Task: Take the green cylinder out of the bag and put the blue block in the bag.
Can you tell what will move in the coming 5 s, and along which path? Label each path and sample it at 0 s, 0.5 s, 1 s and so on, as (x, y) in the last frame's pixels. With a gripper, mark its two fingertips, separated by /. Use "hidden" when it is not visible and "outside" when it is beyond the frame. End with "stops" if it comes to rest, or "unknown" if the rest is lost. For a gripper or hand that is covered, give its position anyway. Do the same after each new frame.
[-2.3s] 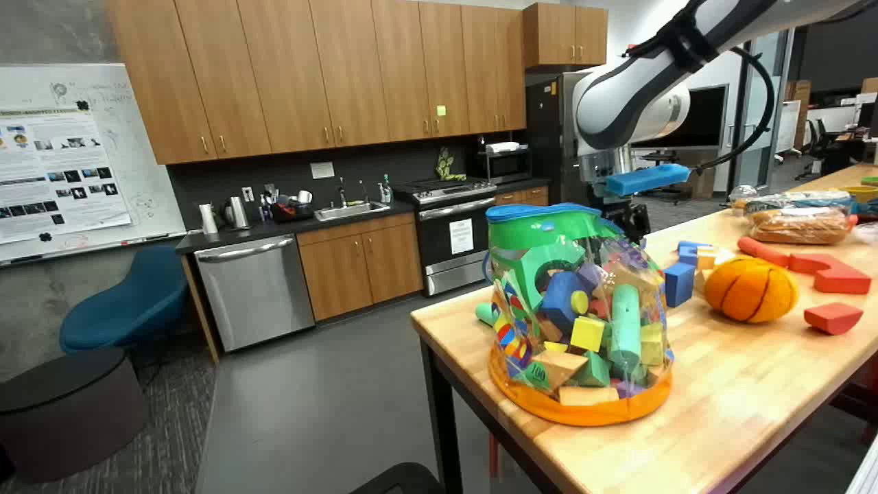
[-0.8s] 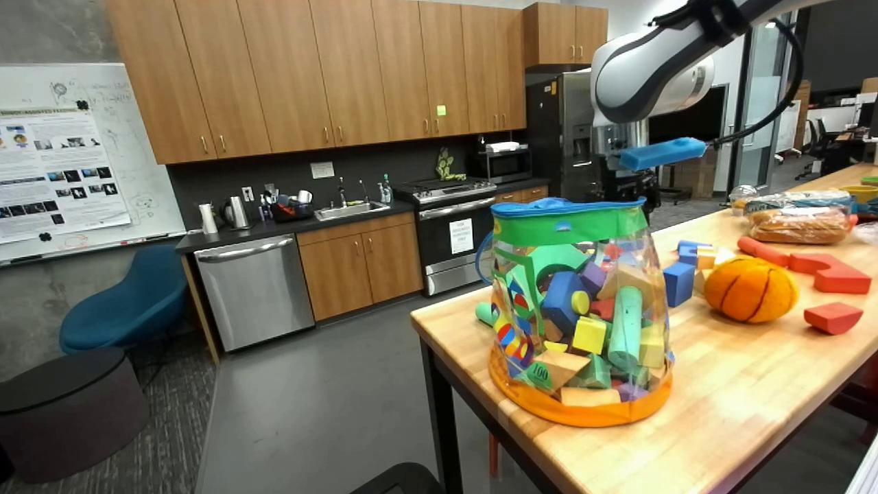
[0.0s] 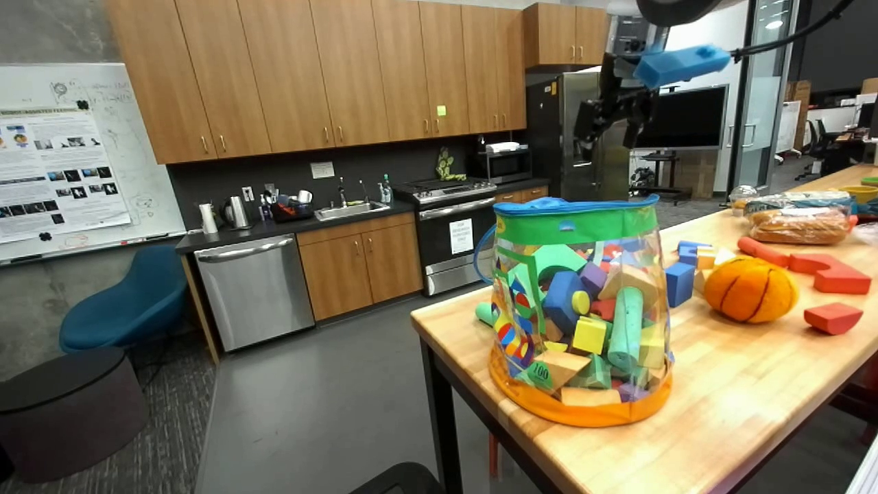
green cylinder: (626, 328) (626, 328) (626, 328) (626, 328) (625, 327) (624, 326) (621, 321) (606, 288) (589, 251) (566, 192) (565, 149)
tan block: (630, 285) (630, 285) (630, 285) (630, 285) (634, 286) (637, 286) (640, 284) (633, 261) (624, 232) (603, 168) (604, 138)
gripper: (625, 149)/(589, 161) (583, 152)/(548, 168) (597, 199)/(565, 218) (617, 229)/(587, 248) (633, 255)/(606, 276) (638, 268)/(613, 289) (635, 279)/(623, 288) (626, 261)/(618, 267) (616, 214)/(608, 219) (594, 161)/(584, 165) (602, 126)/(591, 128)

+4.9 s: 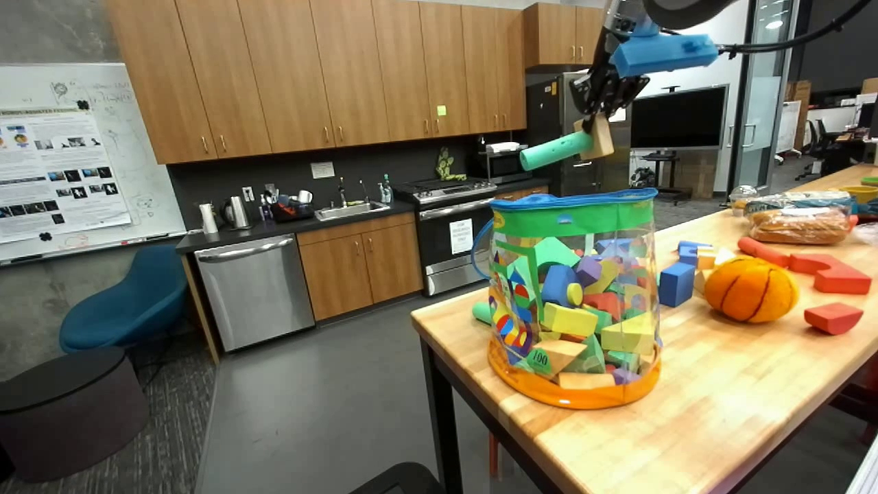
green cylinder: (557, 150) (614, 147) (634, 180) (651, 215) (660, 237) (669, 258) (672, 265) stops
tan block: (597, 137) (653, 140) (671, 174) (685, 209) (694, 230) (702, 251) (705, 258) stops
gripper: (598, 129)/(586, 130) (655, 131)/(644, 131) (690, 173)/(679, 173) (688, 199)/(674, 199) (693, 198)/(671, 198) (693, 199)/(671, 198) (698, 199)/(667, 198) (711, 217)/(670, 217) (716, 239)/(673, 240) (693, 242)/(653, 246) (692, 258)/(651, 261)

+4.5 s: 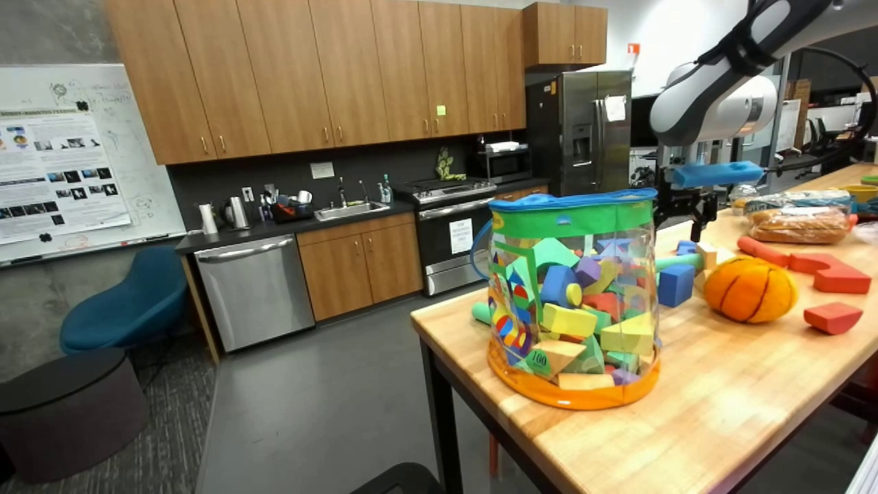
blue block: (676, 284) (676, 284) (676, 284) (676, 284) (676, 279) (674, 268) (673, 256) (673, 214) (661, 149) (629, 98) (581, 79)
gripper: (693, 243)/(653, 247) (692, 259)/(651, 263) (699, 278)/(654, 278) (700, 279)/(653, 275) (694, 274)/(651, 267) (678, 277)/(659, 273) (680, 263)/(661, 260) (685, 211)/(667, 208) (675, 141)/(656, 138) (644, 88)/(627, 85) (591, 68)/(574, 66)

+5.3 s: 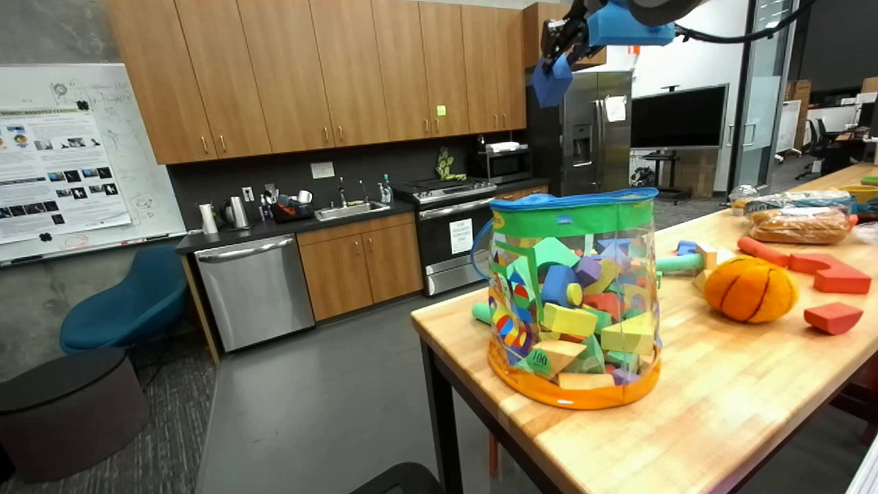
blue block: (551, 81) (529, 123) (542, 137) (549, 198) (557, 260) (564, 288) (571, 296) (578, 303) stops
gripper: (564, 70)/(547, 70) (537, 114)/(523, 118) (550, 127)/(538, 132) (577, 144)/(567, 150) (583, 141)/(567, 150) (583, 141)/(567, 150) (600, 134)/(575, 145) (628, 118)/(595, 126) (662, 119)/(624, 123) (697, 136)/(656, 137) (692, 158)/(652, 159)

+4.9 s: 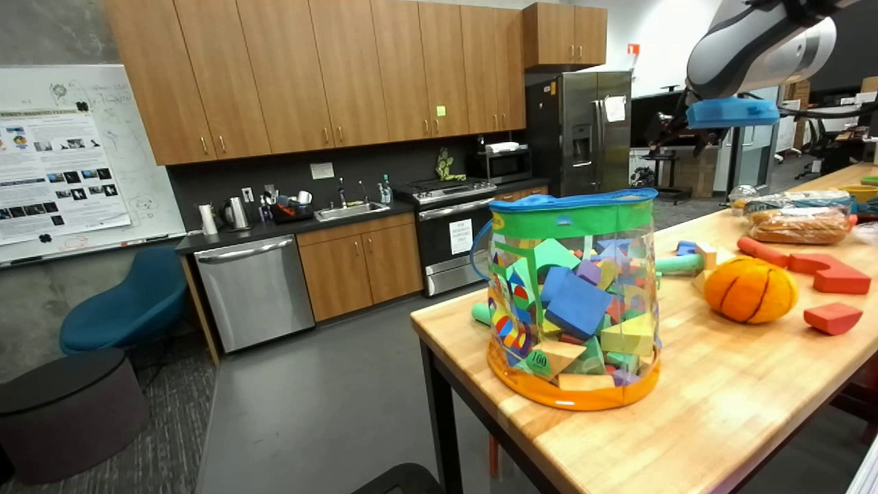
gripper: (693, 156)/(653, 157) (692, 158)/(652, 159) (684, 165)/(645, 167) (680, 178)/(641, 185) (677, 193)/(640, 202) (671, 219)/(635, 228) (668, 244)/(632, 255) (657, 257)/(619, 265) (653, 255)/(614, 263) (651, 256)/(612, 264) (650, 262)/(612, 270)

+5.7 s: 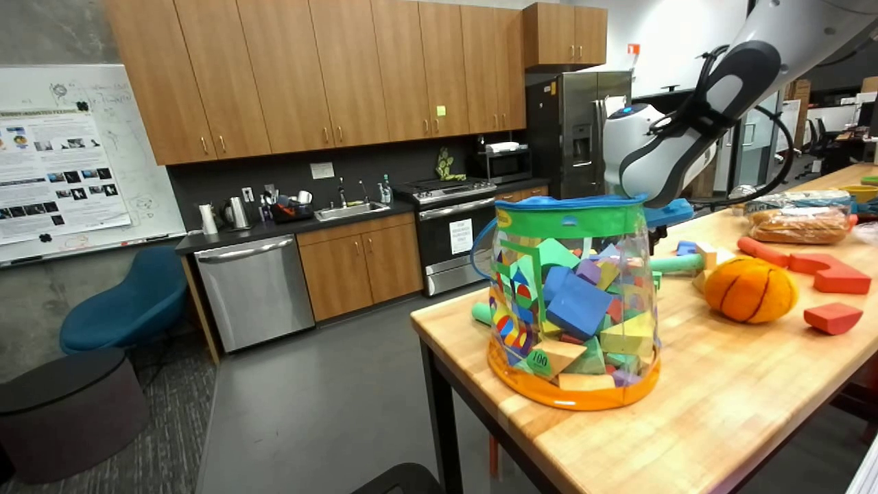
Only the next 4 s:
red block: hidden hidden hidden hidden hidden hidden (611, 153) (580, 122) (538, 115)
gripper: (648, 254)/(610, 262) (646, 262)/(610, 272) (637, 268)/(610, 277) (631, 270)/(615, 275) (636, 254)/(619, 259) (635, 216)/(618, 219) (624, 152)/(606, 155) (595, 107)/(577, 110) (552, 113)/(535, 120)

